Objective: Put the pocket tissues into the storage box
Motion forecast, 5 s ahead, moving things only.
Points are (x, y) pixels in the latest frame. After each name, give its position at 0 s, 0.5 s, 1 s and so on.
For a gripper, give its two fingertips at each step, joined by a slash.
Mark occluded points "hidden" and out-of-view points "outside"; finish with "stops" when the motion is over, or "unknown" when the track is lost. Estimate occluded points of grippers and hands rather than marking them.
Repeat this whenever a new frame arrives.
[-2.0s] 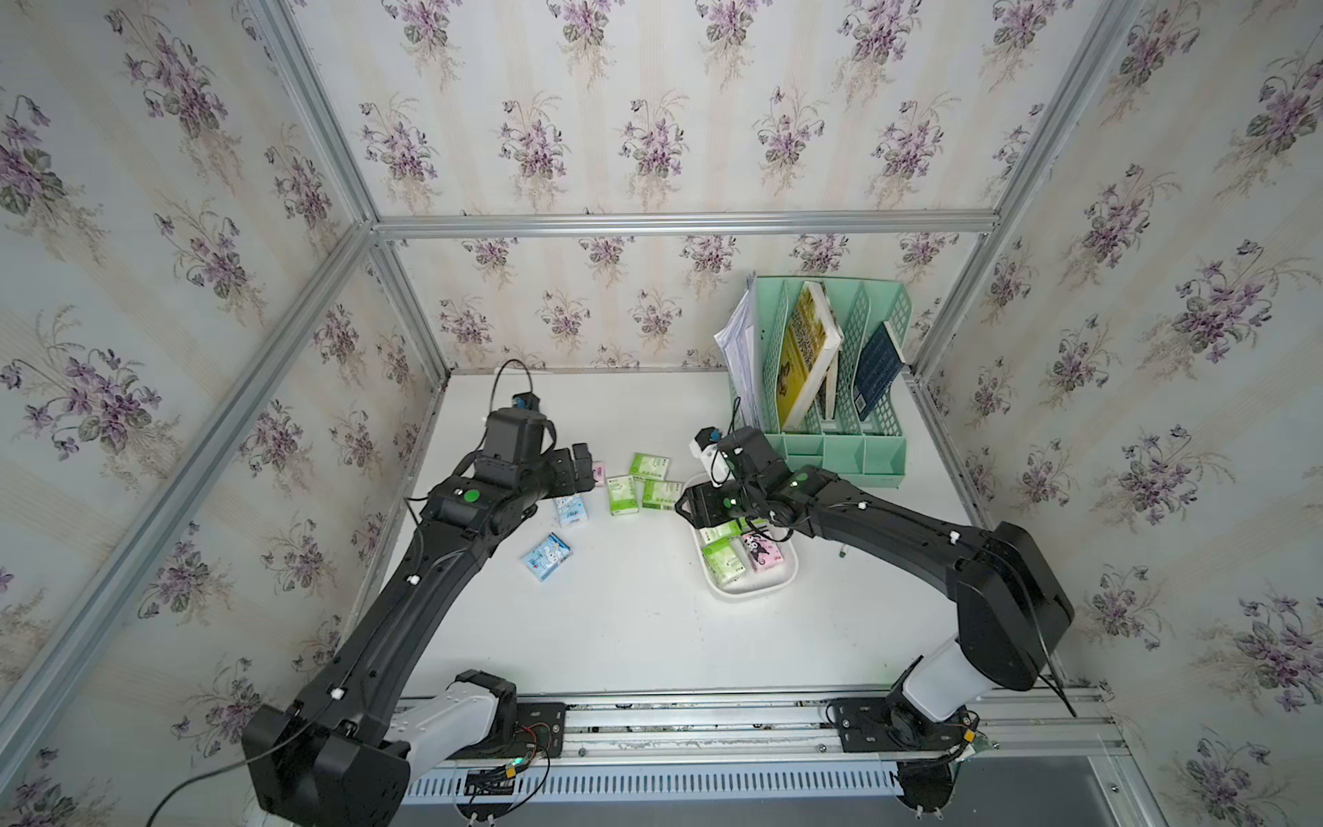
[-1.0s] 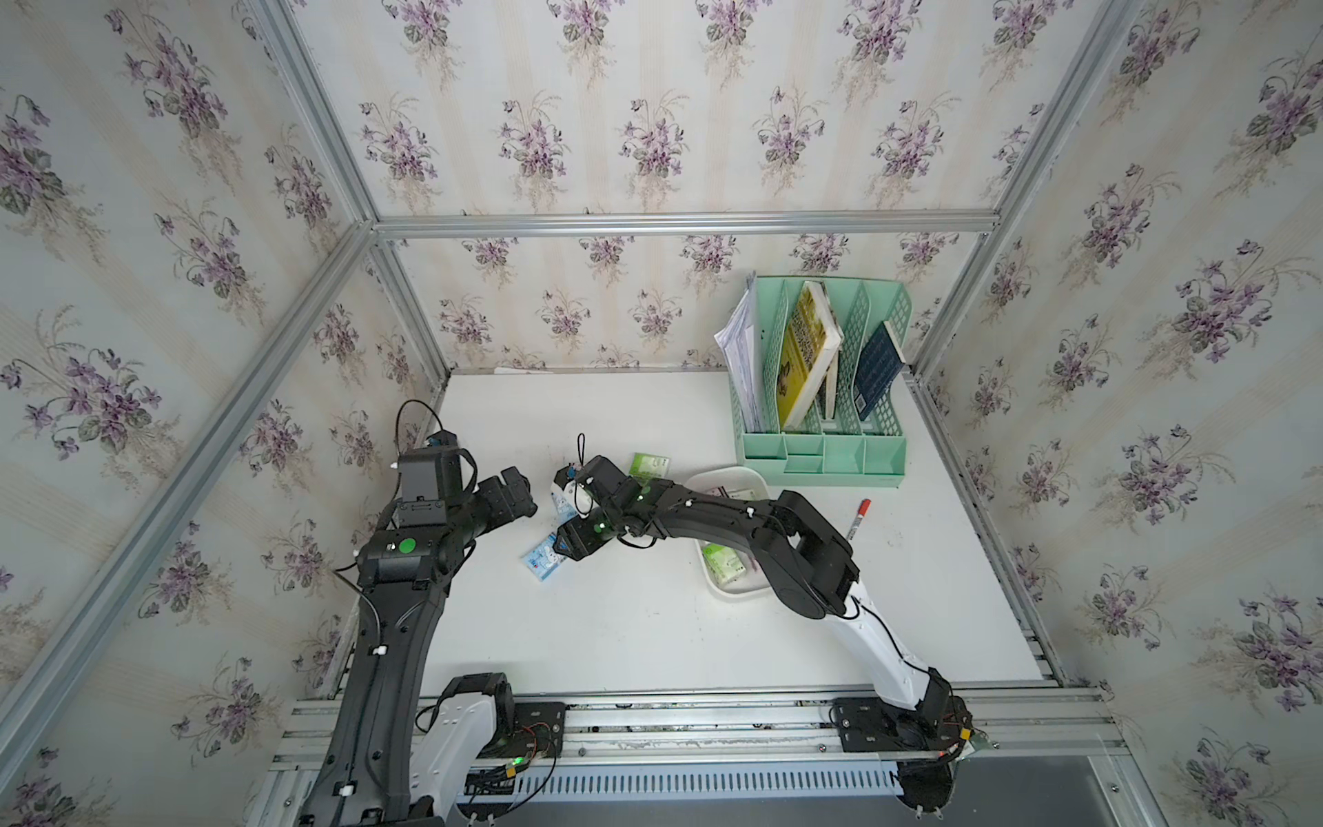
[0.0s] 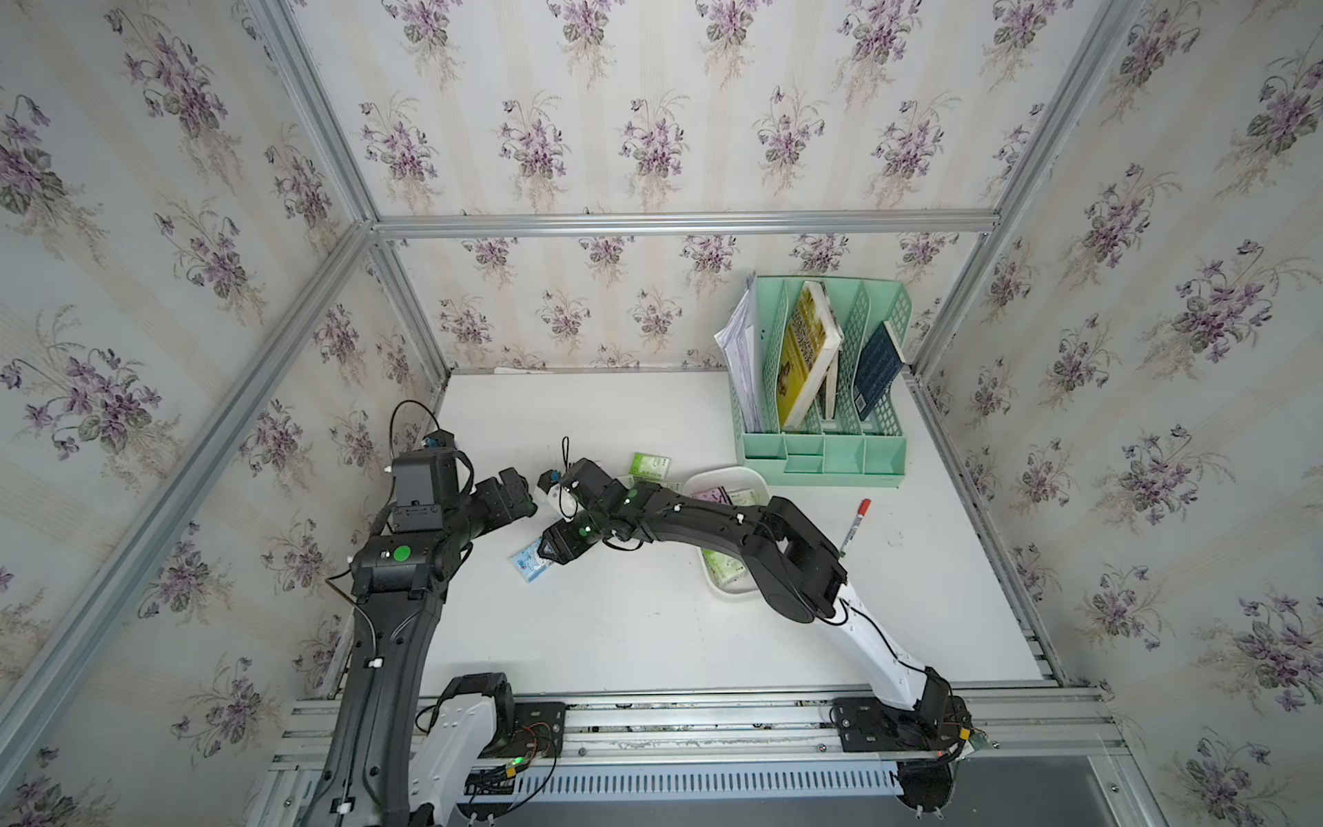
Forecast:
blue tissue pack: (535, 558) (531, 566) (546, 572) (651, 514) (730, 479) (717, 492) (708, 496) (707, 496) (707, 496) (707, 496) hidden
robot's left gripper: (475, 505)/(525, 481) (472, 509)/(524, 485) (472, 512)/(524, 488) (541, 502)/(590, 489) (624, 484)/(672, 484) (623, 481)/(672, 481) (618, 478)/(668, 478) (594, 469)/(645, 465) (495, 487)/(545, 464) (484, 505)/(532, 479) (489, 511)/(536, 485)
robot's right gripper: (540, 553)/(561, 537) (531, 565)/(550, 551) (553, 563)/(555, 561) (651, 493)/(654, 492) (746, 477)/(749, 477) (735, 487)/(738, 487) (721, 491)/(723, 491) (712, 470)/(732, 468) (606, 489)/(629, 477) (559, 494)/(583, 484) (561, 506)/(586, 496)

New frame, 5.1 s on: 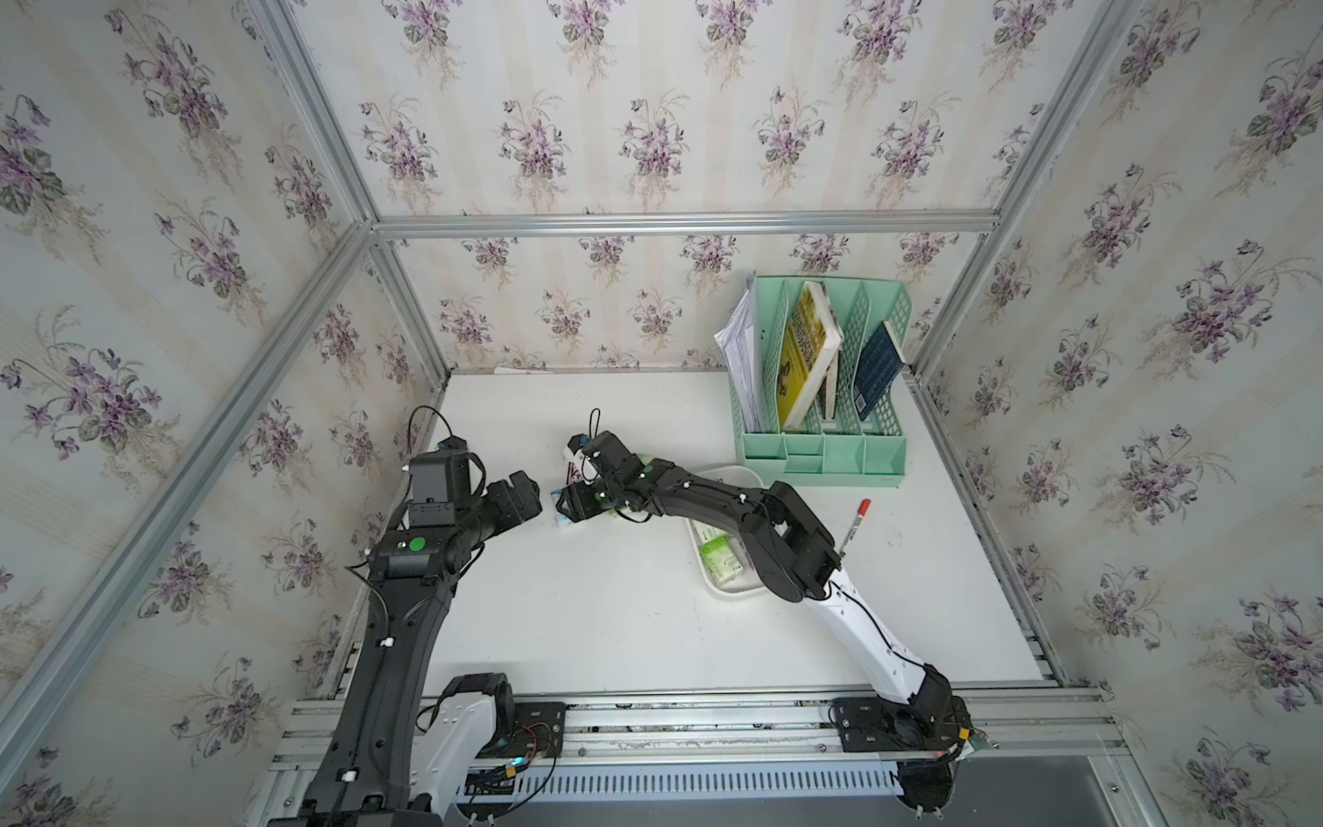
blue tissue pack: (568, 504) (566, 507) (624, 467) (698, 471) (753, 476) (736, 486) (737, 490) (737, 491) (738, 493) hidden hidden
robot's left gripper: (490, 511)/(537, 486) (489, 513)/(537, 488) (506, 506)/(553, 485) (584, 484)/(630, 486) (611, 480)/(655, 486) (606, 477)/(652, 483) (601, 479)/(647, 486) (598, 480)/(645, 486) (595, 480)/(643, 487) (547, 481)/(598, 475) (504, 499)/(554, 481)
robot's right gripper: (558, 509)/(583, 499) (566, 509)/(570, 507) (624, 471)/(630, 469) (756, 454)/(763, 453) (755, 478)/(762, 476) (739, 484)/(745, 483) (728, 478)/(746, 474) (738, 472)/(745, 470) (740, 480)/(745, 479) (666, 477)/(686, 466) (593, 474)/(620, 462)

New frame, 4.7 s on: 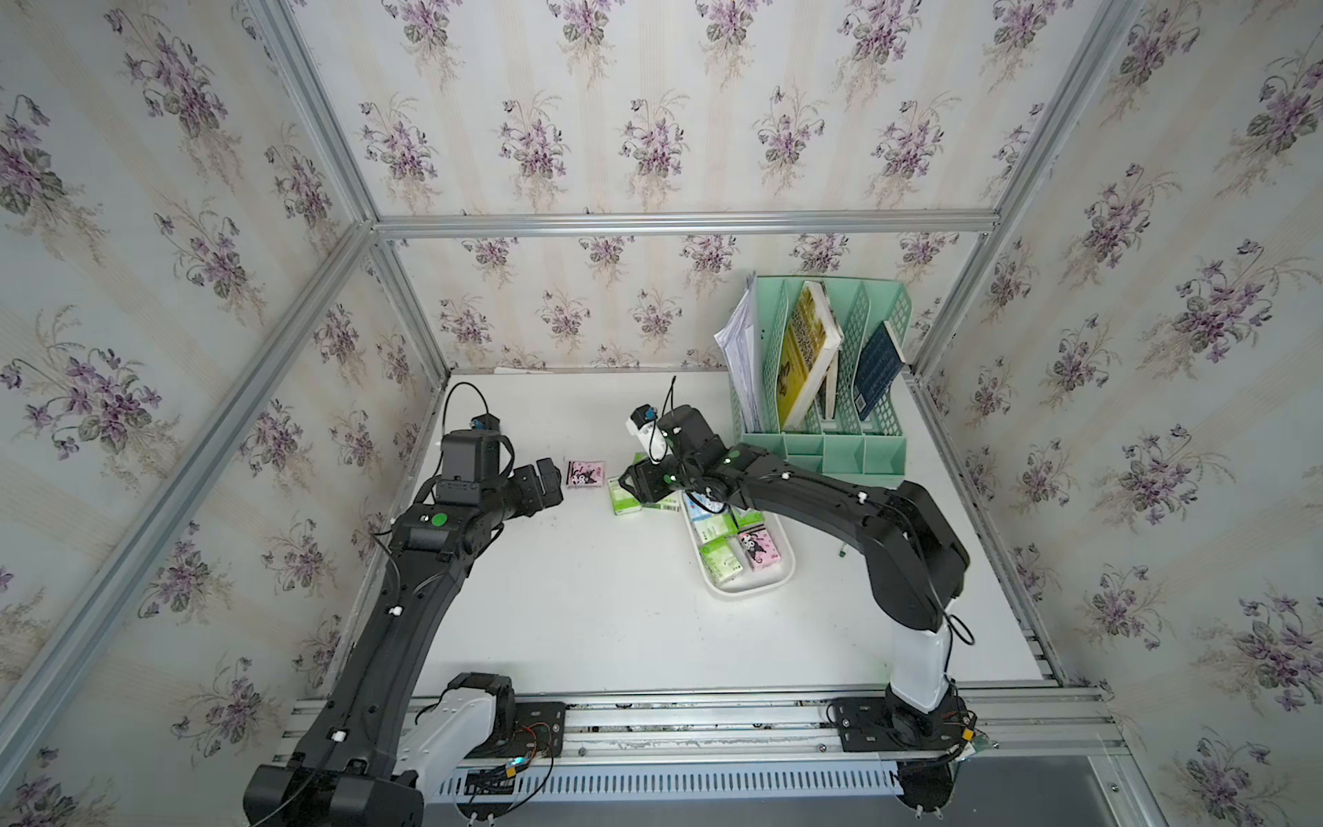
green tissue pack: (622, 496) (624, 496) (630, 489) (642, 473) (660, 462) (757, 510) (758, 525) stops
robot's left gripper: (509, 490)/(560, 473) (508, 503)/(557, 486) (513, 507)/(561, 490) (512, 507)/(561, 489) (556, 501)/(603, 489) (599, 486)/(647, 482) (597, 482)/(645, 479) (592, 481)/(640, 479) (588, 481)/(638, 480) (568, 479)/(618, 474) (510, 497)/(559, 479)
robot's right gripper: (621, 481)/(644, 469) (595, 479)/(623, 466) (608, 494)/(637, 481) (612, 491)/(624, 486) (660, 461)/(672, 457) (748, 503)/(761, 500) (752, 526)/(764, 523) (747, 521)/(760, 518) (739, 512)/(767, 506) (725, 491)/(754, 482) (640, 467)/(665, 451)

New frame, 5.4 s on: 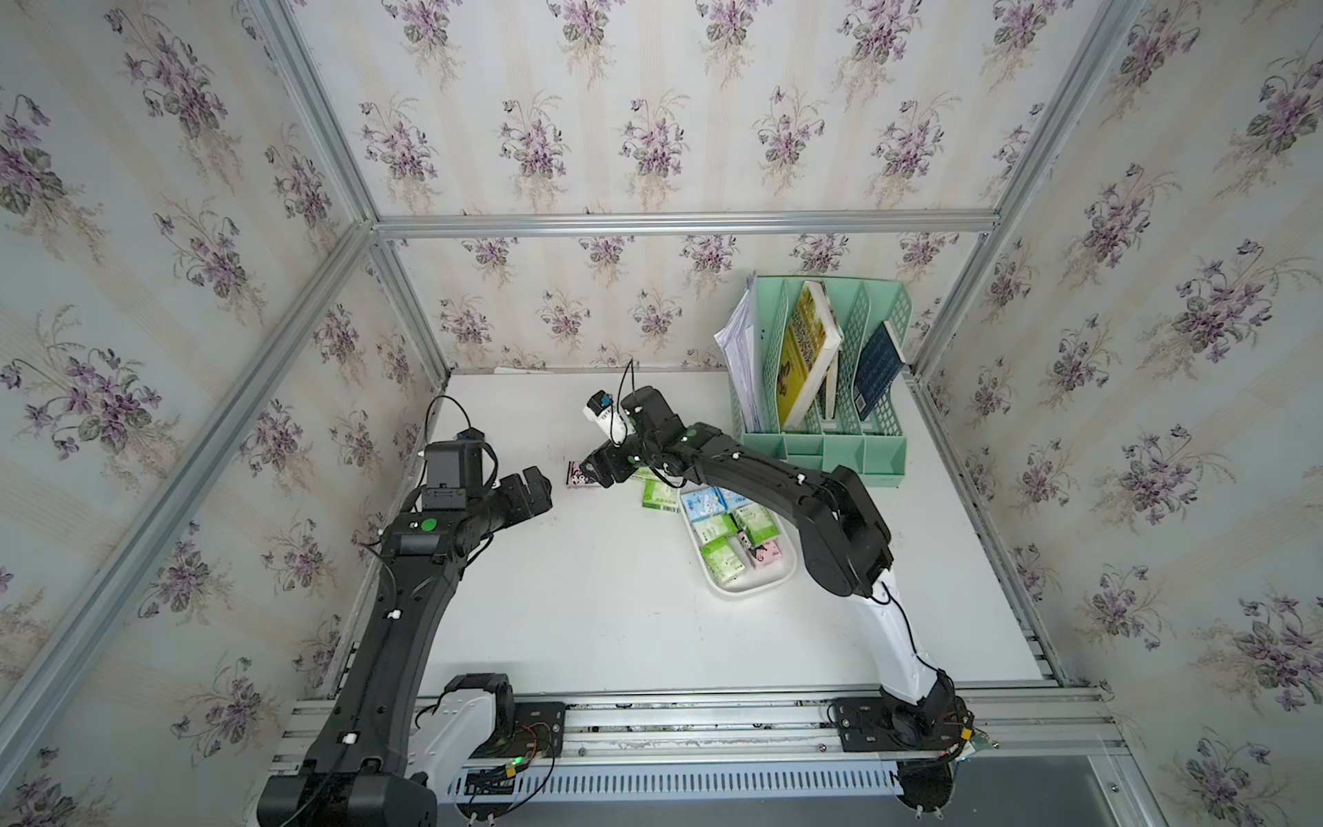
pink tissue pack: (585, 473) (585, 473) (577, 478) (577, 473) (585, 455) (665, 467) (722, 524) (724, 533) (714, 528) (708, 529) hidden
robot's left gripper: (503, 505)/(550, 483) (509, 507)/(556, 485) (508, 510)/(555, 489) (508, 510)/(555, 489) (511, 510)/(557, 489) (551, 502)/(597, 488) (596, 485)/(642, 477) (596, 478)/(642, 470) (590, 482)/(637, 475) stops
robot's right gripper: (583, 467)/(610, 444) (574, 484)/(605, 458) (570, 500)/(596, 471) (575, 493)/(591, 476) (581, 470)/(593, 459) (670, 477)/(682, 468) (733, 549)/(746, 544) (725, 549)/(739, 545) (714, 541)/(728, 537) (703, 542)/(723, 536) (691, 534)/(720, 525)

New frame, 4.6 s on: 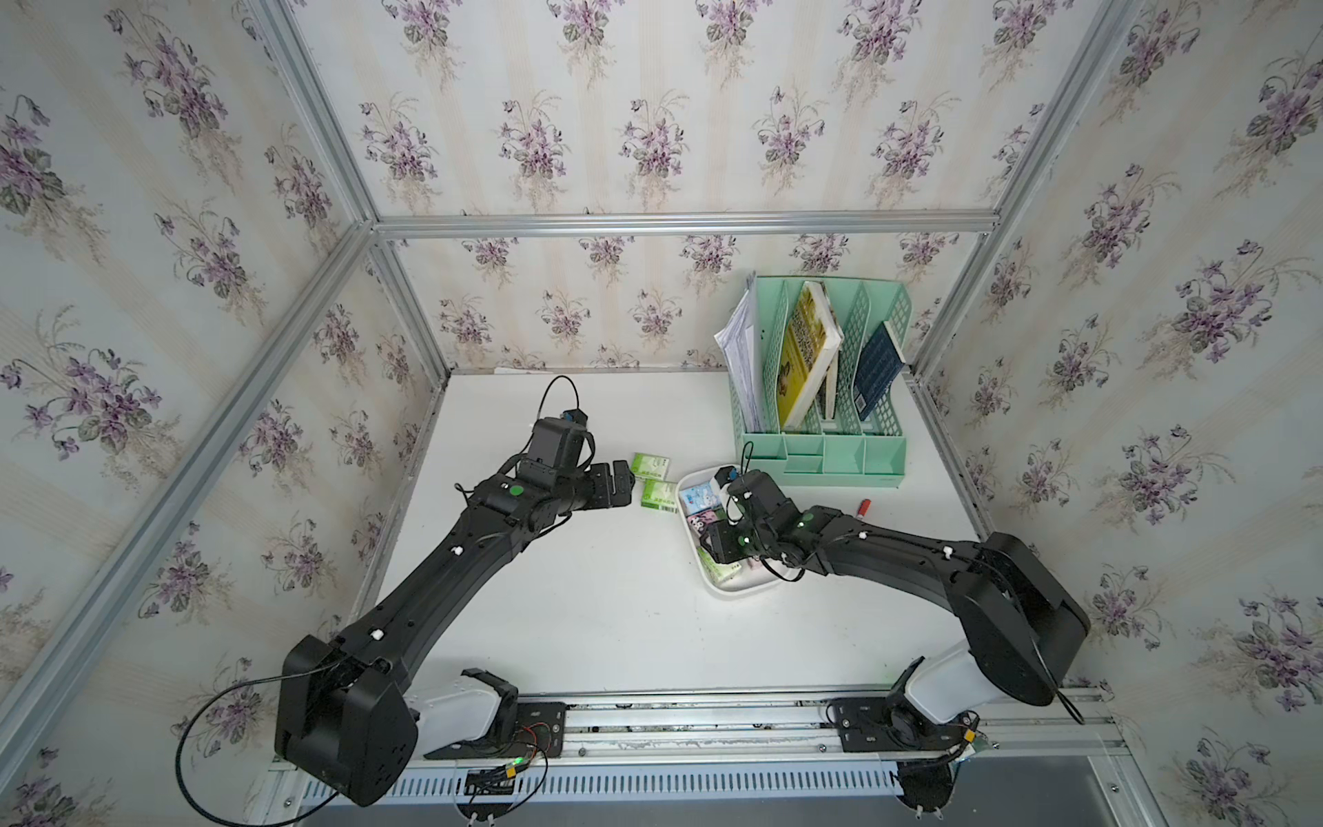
green tissue pack: (649, 467) (649, 467) (649, 467) (649, 467) hidden hidden hidden hidden hidden (732, 525) (730, 530)
robot's left gripper: (586, 485)/(634, 478) (586, 485)/(634, 478) (554, 490)/(602, 476) (526, 500)/(573, 481) stops
robot's right gripper: (701, 541)/(723, 535) (690, 530)/(720, 521) (646, 480)/(676, 464) (617, 462)/(646, 443) (621, 470)/(649, 447) (629, 473)/(648, 455) (623, 456)/(635, 446) (645, 442)/(659, 434) (703, 495)/(719, 491) (718, 509)/(733, 508) (716, 509)/(730, 510)

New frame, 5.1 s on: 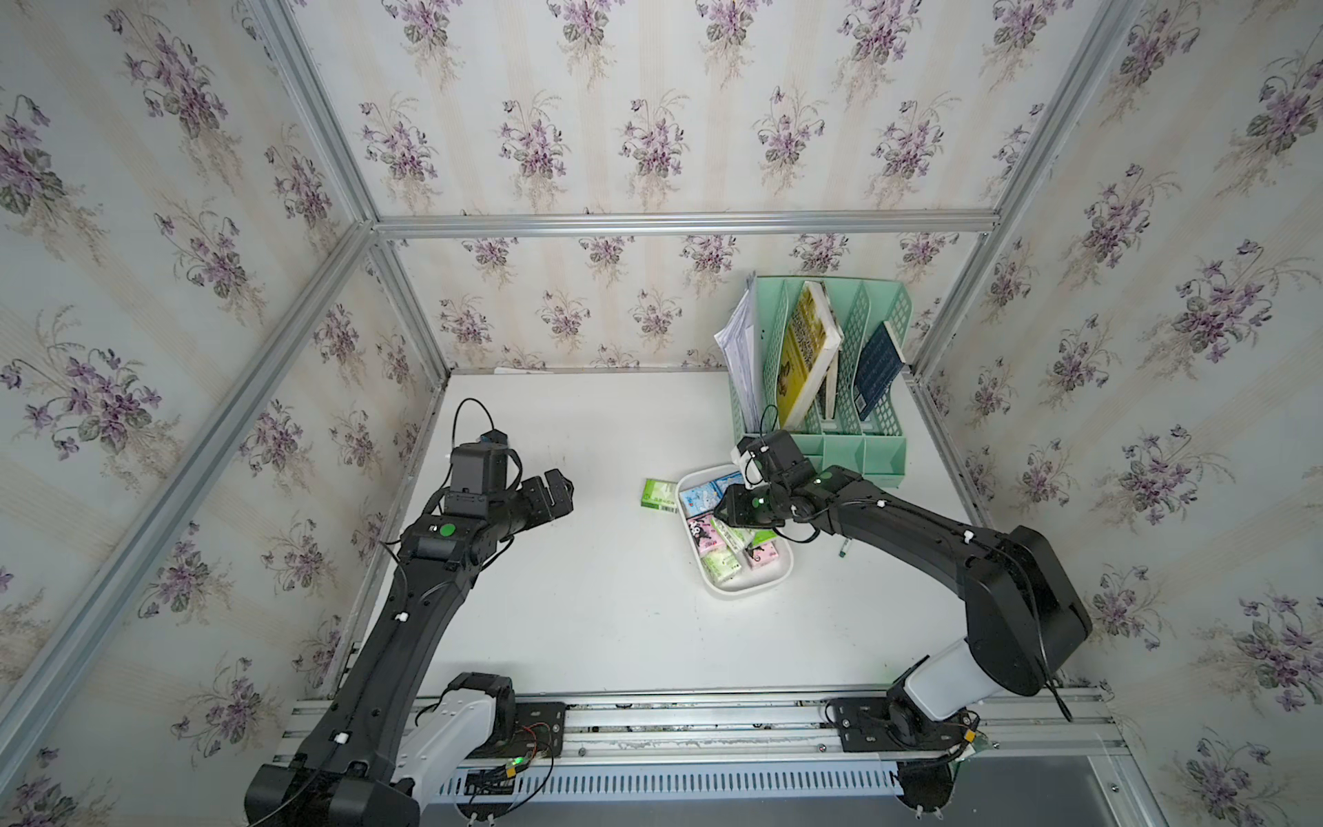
robot's right gripper: (716, 513)/(731, 514) (713, 511)/(740, 513) (720, 505)/(749, 504) (714, 531)/(738, 527) (725, 528)/(734, 528) (721, 507)/(734, 507) (693, 480)/(725, 473) (635, 473)/(662, 444) (639, 499)/(658, 467) (644, 501)/(657, 480) (639, 491)/(640, 490)

